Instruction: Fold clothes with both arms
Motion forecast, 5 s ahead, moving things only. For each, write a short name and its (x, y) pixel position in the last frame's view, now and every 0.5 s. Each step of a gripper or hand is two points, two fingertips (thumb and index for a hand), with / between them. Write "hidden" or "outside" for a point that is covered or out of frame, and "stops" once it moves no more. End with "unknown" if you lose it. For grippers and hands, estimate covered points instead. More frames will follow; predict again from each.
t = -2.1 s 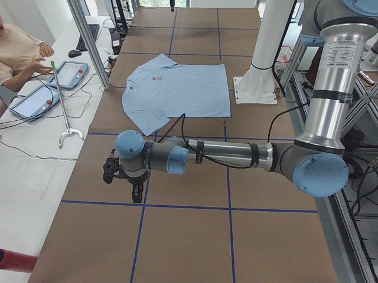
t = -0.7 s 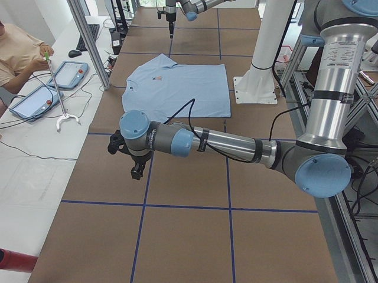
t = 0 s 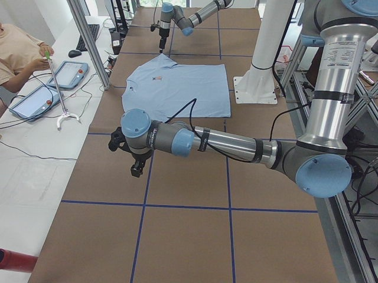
reacher stick with green handle: (59, 93) (59, 93) (59, 93) (59, 93) (58, 92) (57, 88) (53, 78) (49, 68) (35, 49) (21, 30) (16, 23)
hand on the left: (47, 59)/(51, 63) (47, 59)/(51, 63) (47, 59)/(51, 62) (47, 59)/(51, 62) (46, 58)/(50, 61) (42, 55)/(46, 60) (40, 54)/(45, 59) (39, 52)/(44, 57) (39, 50)/(44, 55) stops
hand on the right: (44, 54)/(48, 55) (44, 54)/(48, 55) (33, 43)/(34, 41) (14, 25)/(9, 20) (19, 32)/(16, 28) (40, 51)/(45, 54) (40, 50)/(45, 54) (39, 49)/(43, 53) (36, 48)/(37, 50) (33, 46)/(32, 46) (32, 46)/(30, 45)
robot's left gripper: (140, 172)/(149, 153) (139, 172)/(148, 153) (139, 171)/(148, 153) (139, 172)/(148, 153) (139, 171)/(148, 152) (138, 170)/(148, 151) (141, 150)/(150, 133) (146, 121)/(150, 106) (133, 123)/(137, 110) (137, 131)/(140, 118) (141, 136)/(143, 124)
robot's right gripper: (162, 54)/(164, 50) (160, 56)/(163, 52) (162, 56)/(163, 53) (163, 55)/(163, 55) (158, 64)/(158, 64) (152, 75)/(152, 75) (150, 77)/(153, 76) (150, 66)/(155, 64) (150, 52)/(155, 51) (153, 48)/(158, 47) (155, 47)/(159, 46)

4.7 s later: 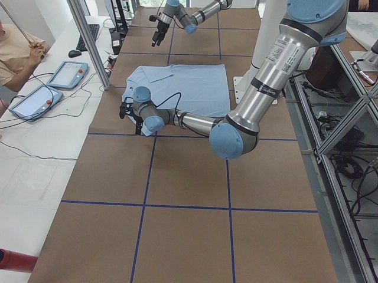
hand on the right: (32, 46)/(30, 45) (32, 46)/(30, 45) (32, 47)/(30, 45) (32, 46)/(29, 45) (32, 46)/(29, 44) (33, 46)/(29, 44) (33, 47)/(30, 45) (28, 41)/(25, 38) (21, 31)/(17, 27) (14, 20)/(9, 15) (12, 17)/(7, 12)
robot's left gripper: (139, 133)/(141, 121) (143, 136)/(145, 125) (146, 137)/(147, 126) (146, 137)/(148, 127) (147, 137)/(148, 130) (148, 130)/(148, 129) (148, 116)/(148, 116) (156, 95)/(156, 95) (155, 94)/(155, 93) (163, 88)/(163, 79) (175, 86)/(175, 74)
robot's right gripper: (154, 47)/(158, 46) (155, 47)/(160, 46) (156, 47)/(160, 46) (156, 47)/(160, 46) (156, 47)/(160, 46) (156, 47)/(160, 46) (156, 46)/(161, 45) (157, 41)/(161, 39) (157, 41)/(161, 39) (162, 48)/(167, 47) (186, 59)/(191, 57)

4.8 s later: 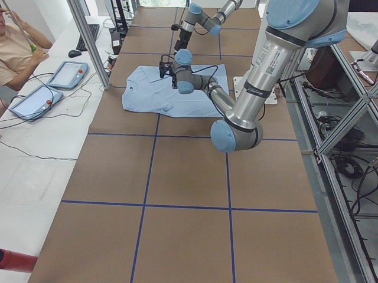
hand on the right: (11, 16)/(6, 11) (13, 17)/(8, 12) (16, 18)/(11, 14) (23, 30)/(18, 27) (30, 42)/(26, 40) (33, 47)/(30, 46) stops
robot's left gripper: (173, 87)/(172, 75) (178, 85)/(178, 73) (178, 85)/(178, 73) (178, 85)/(178, 73) (178, 86)/(178, 73) (179, 84)/(179, 72) (202, 92)/(201, 78) (220, 106)/(216, 95) (225, 113)/(221, 105) (228, 117)/(224, 109) (230, 118)/(227, 111)
robot's right gripper: (176, 56)/(181, 55) (207, 64)/(213, 61) (220, 66)/(225, 63) (221, 67)/(227, 64) (222, 67)/(225, 65) stops

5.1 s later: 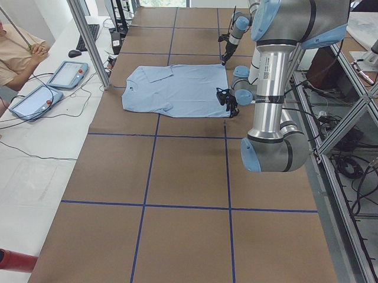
light blue t-shirt: (177, 91) (177, 91) (177, 91) (178, 90) (179, 88) (172, 90) (164, 90) (161, 90) (159, 90) stops
robot's left gripper: (230, 118)/(227, 111) (230, 118)/(227, 113) (229, 115)/(229, 115) (232, 107)/(232, 107) (234, 95)/(234, 95) (208, 87)/(208, 87) (177, 91)/(177, 91) (160, 97)/(160, 97) (146, 99)/(146, 99) (138, 104)/(138, 104) (135, 106)/(135, 106)
robot's right gripper: (224, 66)/(224, 66) (223, 66)/(224, 65) (223, 66)/(224, 65) (224, 62)/(224, 62) (224, 55)/(224, 55) (203, 56)/(203, 56) (176, 52)/(176, 52) (159, 52)/(159, 52) (150, 56)/(150, 56) (147, 60)/(147, 60) (147, 60)/(147, 60)

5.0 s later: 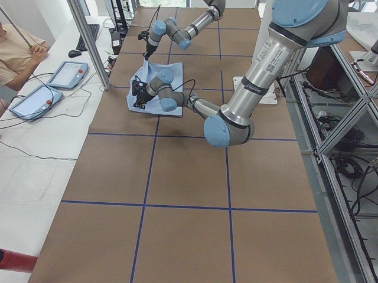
light blue t-shirt: (157, 90) (157, 90) (157, 90) (157, 90) (157, 90) (157, 90) (157, 90) (157, 90) (166, 87) (185, 81) (202, 76)
reacher stick with green handle: (13, 24) (14, 23) (14, 22) (16, 21) (18, 20) (20, 19) (22, 19) stops
robot's left gripper: (135, 106)/(135, 106) (133, 108)/(133, 108) (132, 111)/(132, 108) (131, 107)/(131, 104) (131, 108)/(131, 105) (131, 109)/(131, 105) (131, 109)/(131, 106) (131, 110)/(131, 106) (132, 109)/(131, 106) (140, 99)/(140, 95) (155, 92)/(156, 84)
robot's right gripper: (147, 60)/(147, 60) (148, 61)/(148, 61) (149, 60)/(151, 59) (164, 60)/(168, 58) (178, 62)/(183, 60) (181, 64)/(185, 62) (180, 65)/(184, 63) (181, 65)/(181, 65) (183, 62)/(183, 62) (213, 60)/(213, 59) (238, 59)/(238, 59)

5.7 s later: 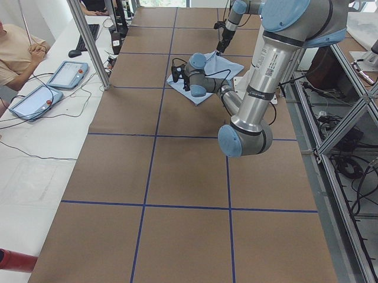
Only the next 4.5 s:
light blue t-shirt: (204, 77) (204, 77) (204, 77) (204, 77) (196, 82) (182, 89) (168, 95) stops
robot's left gripper: (184, 89)/(181, 75) (196, 98)/(192, 88) (198, 105)/(195, 97) (197, 106)/(195, 101) (182, 104)/(182, 104) (144, 105)/(144, 104) (125, 99)/(125, 98) (129, 100)/(128, 94) (134, 100)/(134, 94) (135, 101)/(134, 95)
robot's right gripper: (218, 56)/(222, 53) (197, 53)/(203, 50) (192, 58)/(197, 54) (191, 59)/(197, 55) (187, 57)/(193, 53) (177, 61)/(183, 58) (172, 64)/(178, 63) (175, 69)/(181, 67) (192, 83)/(192, 76) (199, 87)/(196, 79)

